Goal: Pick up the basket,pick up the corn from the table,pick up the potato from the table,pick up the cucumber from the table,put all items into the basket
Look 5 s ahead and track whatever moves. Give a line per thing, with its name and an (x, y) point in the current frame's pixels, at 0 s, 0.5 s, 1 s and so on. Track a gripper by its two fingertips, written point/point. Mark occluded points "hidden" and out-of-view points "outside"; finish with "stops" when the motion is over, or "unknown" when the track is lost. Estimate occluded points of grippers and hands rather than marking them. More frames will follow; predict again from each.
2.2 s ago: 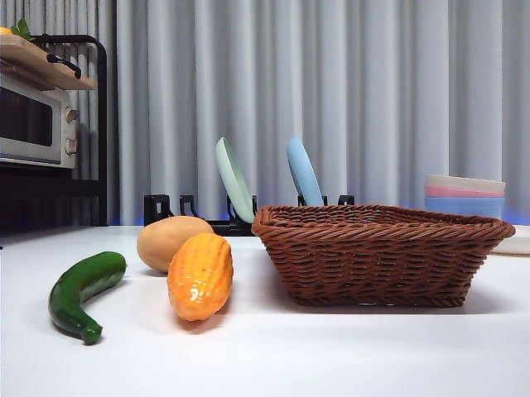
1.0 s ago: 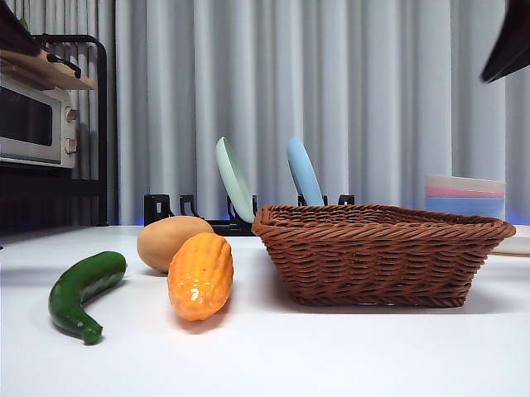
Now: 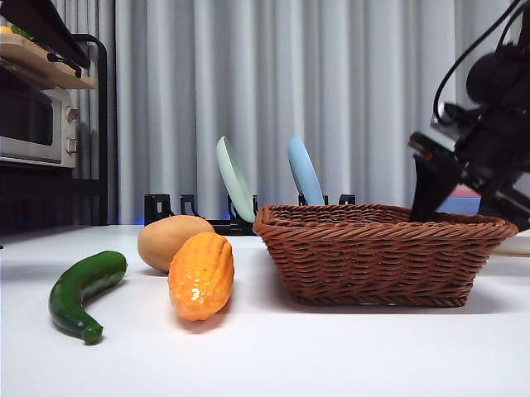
brown wicker basket: (384, 256) (404, 210) (417, 127) (423, 116) (378, 130) (323, 147) (325, 147) (365, 139) (386, 134) (385, 132) (377, 131)
tan potato: (176, 244) (176, 244) (176, 244) (175, 244) (221, 161) (279, 66) (294, 120) (339, 129) (362, 124) (362, 123) (354, 122)
green cucumber: (84, 294) (84, 294) (84, 294) (84, 294) (84, 294) (84, 294) (84, 294) (84, 294) (84, 294) (84, 294) (68, 249)
left gripper: (89, 66)/(51, 103) (141, 96)/(96, 133) (201, 177)/(152, 193) (205, 246)/(163, 246) (254, 160)/(201, 166) (317, 59)/(249, 73) (330, 98)/(257, 112) outside (138, 118)/(51, 136) (134, 253)/(51, 261) (129, 244)/(60, 244)
right gripper: (409, 227)/(451, 240) (424, 187)/(435, 190) (439, 105)/(449, 109) (450, 92)/(459, 96) (406, 103)/(416, 107) (352, 116)/(363, 120) (353, 115)/(364, 119) (391, 118)/(401, 121) (413, 114)/(423, 117) (412, 113)/(422, 117) (403, 112)/(413, 116)

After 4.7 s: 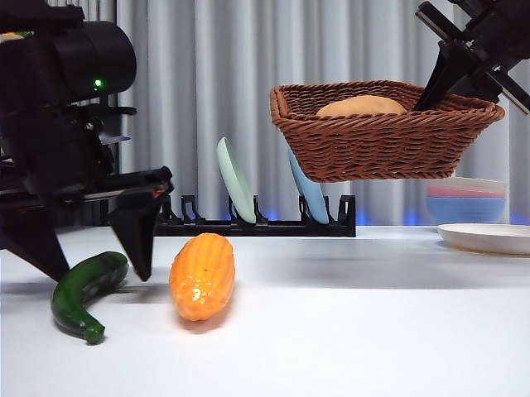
brown wicker basket: (385, 131) (369, 131) (307, 144) (294, 144) (337, 142) (370, 144) (372, 145) (373, 146) (361, 149) (312, 154) (305, 160)
tan potato: (362, 122) (346, 122) (286, 130) (271, 123) (314, 131) (346, 135) (348, 135) (348, 136) (336, 136) (288, 130) (280, 135)
green cucumber: (84, 294) (53, 210) hidden (230, 109) hidden hidden hidden hidden hidden hidden hidden
orange-yellow corn cob: (201, 276) (201, 276) (201, 276) (201, 276) (201, 276) (201, 276) (201, 276) (188, 277) (153, 101) (224, 90) hidden
left gripper: (146, 280)/(71, 285) (115, 211)/(51, 207) outside (258, 94)/(224, 99) outside (224, 26)/(139, 93) (247, 223)/(153, 248) (232, 280)/(164, 282) (212, 101)/(125, 98) (261, 91)/(204, 91) (275, 52)/(207, 72)
right gripper: (412, 113)/(422, 117) (395, 112)/(405, 115) (338, 117)/(349, 121) (326, 114)/(337, 118) (365, 121)/(375, 125) (396, 126)/(406, 129) (397, 126)/(407, 129) (398, 127)/(408, 130) (389, 125)/(399, 129) (344, 119)/(355, 122) (340, 120)/(351, 123)

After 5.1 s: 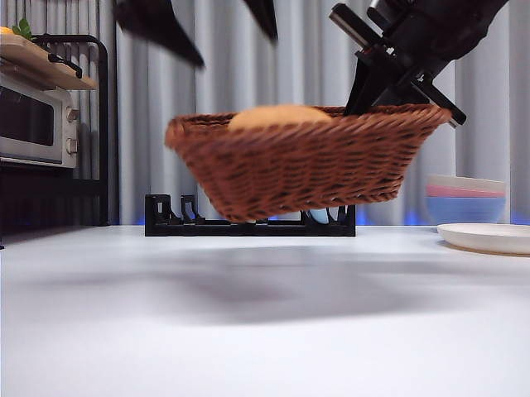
brown wicker basket: (306, 161) (268, 250) (272, 253) stops
tan potato: (281, 136) (248, 229) (252, 233) stops
right gripper: (342, 121)/(353, 124) (333, 209)/(344, 213) (353, 85)/(391, 110) (390, 9)/(423, 30) (445, 22)/(454, 28) (481, 16)/(486, 20) (480, 16)/(485, 21) (480, 16)/(485, 21) (481, 19)/(486, 24) (482, 22)/(487, 26) (485, 19)/(490, 24)

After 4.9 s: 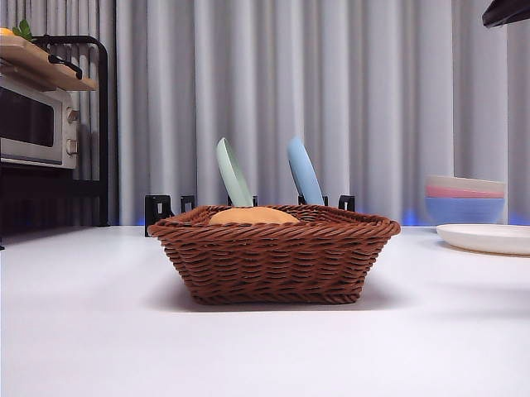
right gripper: (482, 22)/(487, 26) (499, 8)/(504, 14) outside outside outside outside outside outside outside outside outside

